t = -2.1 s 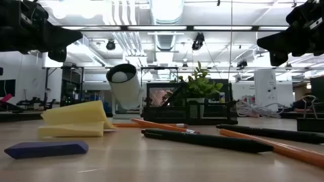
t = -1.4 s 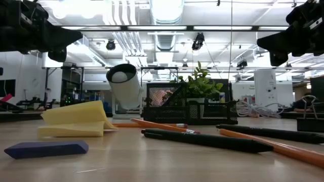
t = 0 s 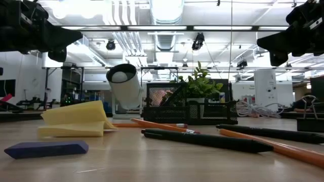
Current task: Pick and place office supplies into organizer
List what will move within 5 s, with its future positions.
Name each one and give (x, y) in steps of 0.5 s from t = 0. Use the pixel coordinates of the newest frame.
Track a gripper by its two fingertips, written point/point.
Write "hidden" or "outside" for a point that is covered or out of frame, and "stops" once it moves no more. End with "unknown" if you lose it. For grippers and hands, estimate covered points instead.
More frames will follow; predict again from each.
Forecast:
robot's left gripper: (78, 38)/(78, 38) (78, 38)/(78, 38) (78, 38)/(78, 38) (78, 38)/(78, 38) (78, 38)/(78, 38) (75, 12)/(75, 12) (76, 9)/(76, 9) (84, 4)/outside outside outside outside
robot's right gripper: (256, 43)/(256, 43) (256, 43)/(256, 43) (256, 43)/(256, 43) (256, 42)/(256, 42) (256, 36)/(256, 36) (251, 36)/(251, 36) (251, 36)/(251, 38) (255, 19)/(252, 30) (258, 7)/(254, 19) (244, 4)/(242, 15) outside/(241, 12)

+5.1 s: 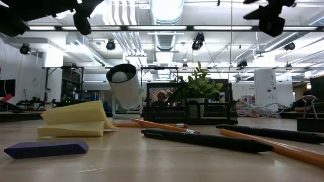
black binder clip: (311, 121) (311, 121) (311, 121) (311, 121) (311, 121) (311, 121) (311, 121) (311, 121) (311, 121) (313, 120) (284, 102)
robot's right gripper: (244, 6)/(243, 18) (258, 23)/(261, 34) (287, 54)/(293, 68) (297, 83)/(304, 93) (307, 105)/(312, 111) (299, 106)/(304, 111) (303, 114)/(304, 117) (308, 116)/(309, 119) (308, 117)/(308, 118) (309, 117)/(309, 117) (285, 100)/(285, 100)

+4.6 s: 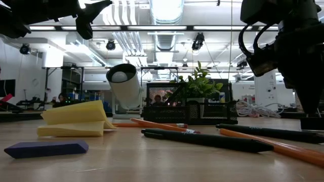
black binder clip: (314, 120) (272, 96) (216, 68) (186, 51) (163, 42) (161, 54) (159, 67) (160, 81) (169, 97) (175, 105) (175, 105)
robot's left gripper: outside outside outside outside outside (110, 2)/outside (110, 2)/outside stops
robot's right gripper: (311, 117)/(311, 117) (266, 90)/(266, 90) (213, 62)/(213, 62) (185, 53)/(185, 53) (164, 34)/(164, 34) (156, 26)/(156, 26) (149, 57)/(149, 57) (163, 77)/(163, 77) (170, 99)/(170, 99) (178, 103)/(178, 103) (176, 97)/(176, 97)

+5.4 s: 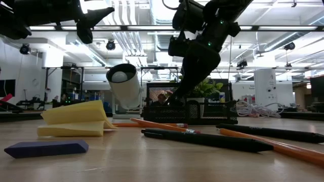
black binder clip: (175, 105) (177, 107) (179, 109) stops
robot's right gripper: (177, 99)/(177, 99) (178, 105)/(178, 105) (180, 105)/(180, 105) (180, 105)/(180, 105) (183, 101)/(183, 102) (195, 75)/(195, 78) (229, 57)/(231, 61) (273, 57)/(276, 61) outside outside outside

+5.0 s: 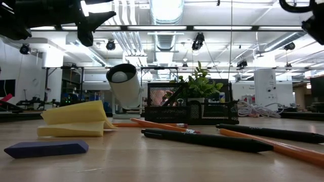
black binder clip: hidden hidden hidden hidden hidden hidden hidden (229, 85) (203, 75) (161, 59) (150, 57)
robot's right gripper: outside outside outside outside outside outside outside (257, 87)/(257, 87) (186, 64)/(186, 64) (162, 57)/(162, 57) (151, 55)/(151, 55)

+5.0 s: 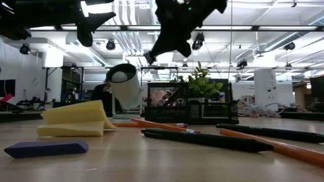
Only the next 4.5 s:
black binder clip: (150, 57) (157, 78) (161, 95) (163, 102) (164, 103) (165, 106) (164, 111) stops
robot's right gripper: (151, 55)/(151, 55) (157, 73)/(157, 73) (161, 94)/(161, 94) (164, 99)/(164, 99) (165, 99)/(165, 99) (167, 100)/(167, 100) (166, 99)/(165, 99) (166, 85)/(166, 85) (156, 15)/(157, 16) outside

